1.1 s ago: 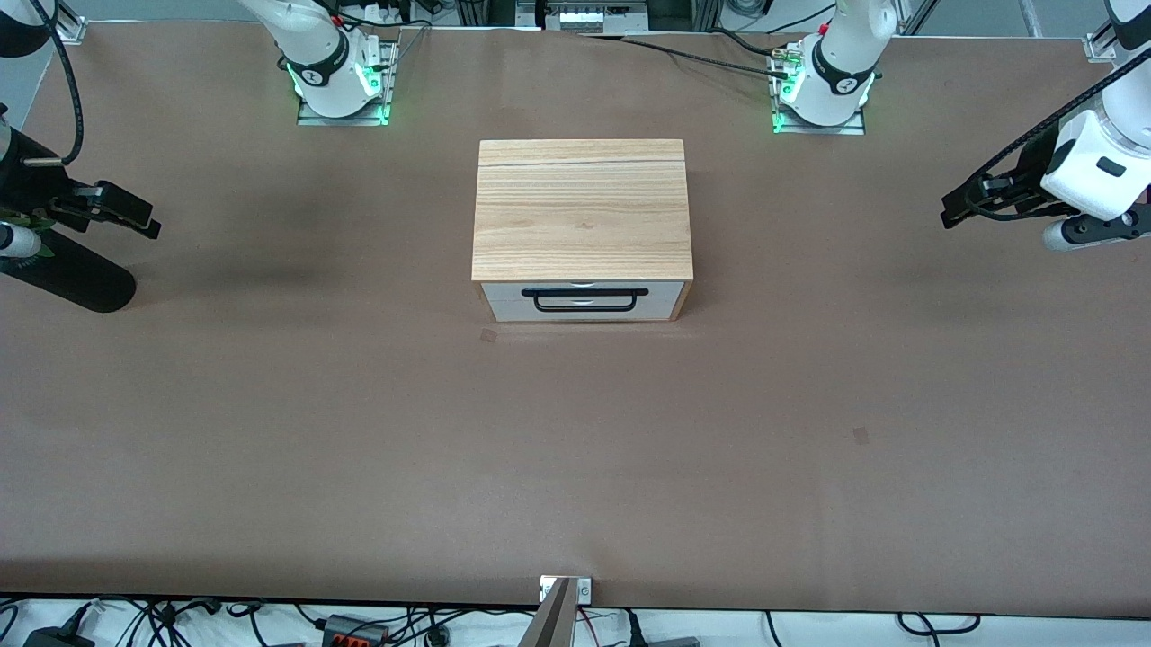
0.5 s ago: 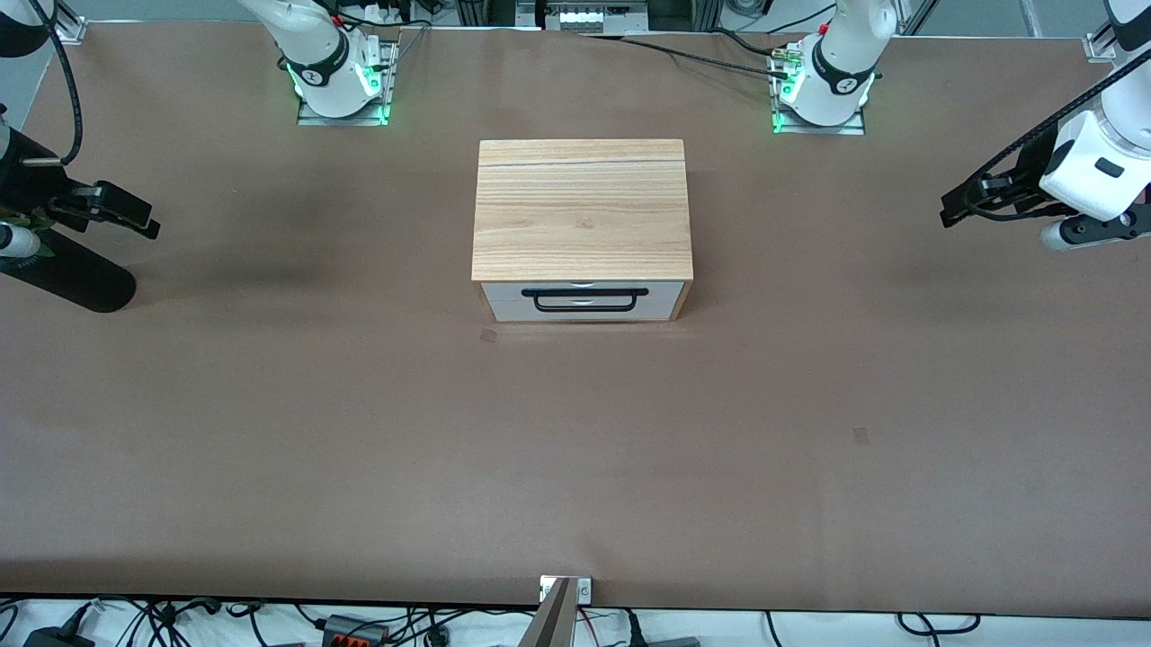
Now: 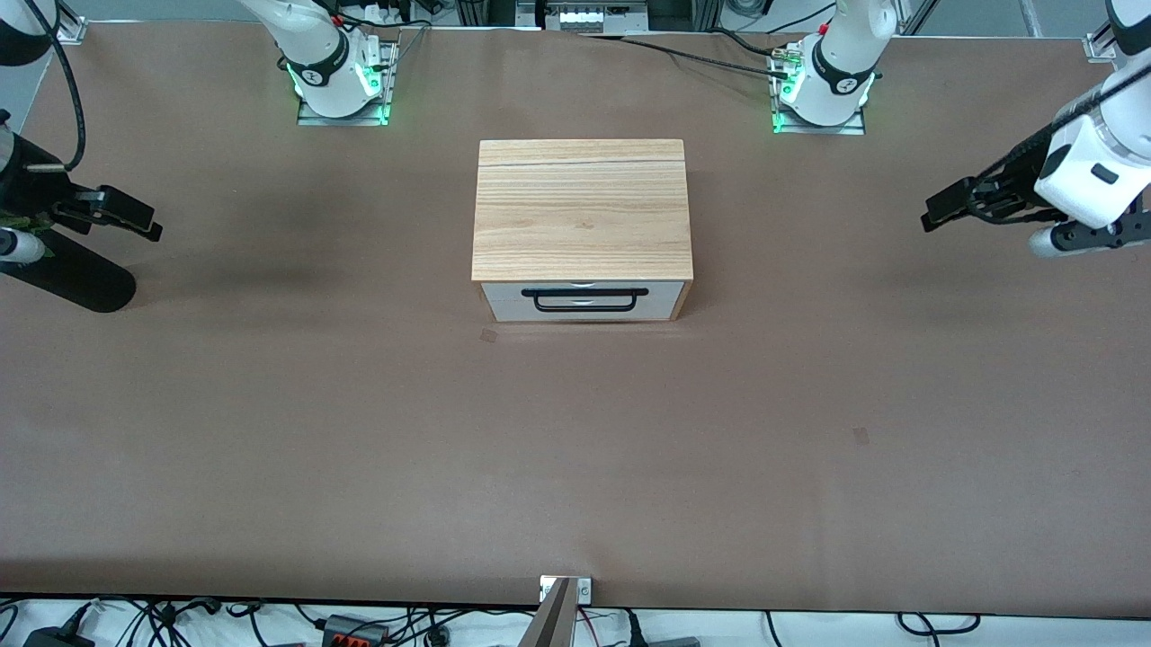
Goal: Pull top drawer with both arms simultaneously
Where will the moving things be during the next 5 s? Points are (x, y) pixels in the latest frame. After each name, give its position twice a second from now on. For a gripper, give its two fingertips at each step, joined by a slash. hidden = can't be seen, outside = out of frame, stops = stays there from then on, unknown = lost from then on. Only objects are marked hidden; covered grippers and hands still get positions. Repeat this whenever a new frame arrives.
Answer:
wooden drawer with white front and black handle: (583, 230) (583, 230) (583, 230) (583, 230) (583, 230) (583, 230) (583, 230) (583, 230) (583, 232) (583, 235) (583, 255)
robot's left gripper: (924, 225)/(987, 216) (836, 275)/(879, 269) (755, 324)/(775, 328) (705, 337)/(707, 354) (658, 319)/(655, 342) (635, 307)/(631, 324) (620, 297)/(616, 307) (618, 302)/(617, 305) (618, 303)/(617, 306) (618, 311)/(617, 314) (618, 331)/(617, 334)
robot's right gripper: (94, 229)/(157, 235) (144, 256)/(202, 262) (228, 303)/(274, 301) (351, 330)/(371, 315) (465, 341)/(476, 321) (522, 334)/(520, 313) (543, 326)/(541, 309) (553, 316)/(552, 308) (554, 313)/(553, 309) (553, 320)/(553, 316) (552, 341)/(552, 336)

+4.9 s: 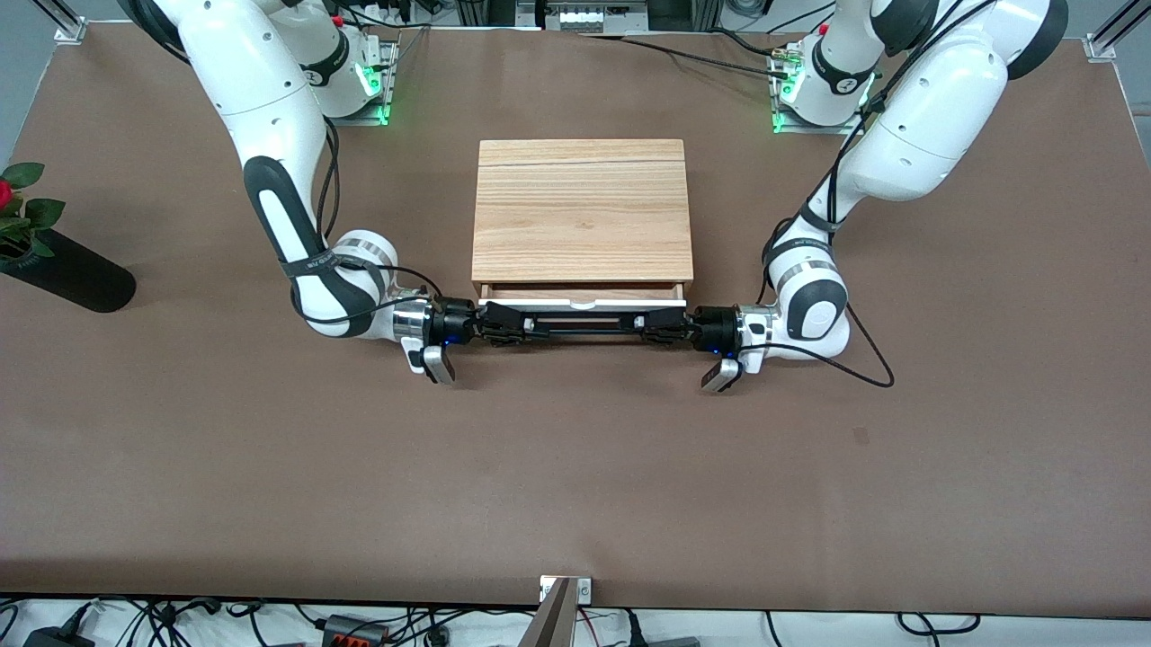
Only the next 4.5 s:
wooden drawer with white front and black handle: (583, 250) (583, 270) (583, 280) stops
robot's left gripper: (618, 325)/(617, 328) (620, 347)/(618, 351) (625, 361)/(623, 365) (653, 383)/(649, 391) (681, 397)/(676, 409) (759, 392)/(771, 409) (844, 346)/(881, 373) (962, 292)/(1025, 320) (1005, 254)/(1079, 276) (967, 210)/(1039, 228)
robot's right gripper: (552, 334)/(551, 330) (552, 357)/(552, 354) (548, 365)/(548, 361) (517, 382)/(512, 367) (494, 388)/(486, 370) (402, 376)/(417, 361) (278, 349)/(322, 342) (157, 324)/(210, 323) (93, 274)/(151, 277) (77, 257)/(141, 258)

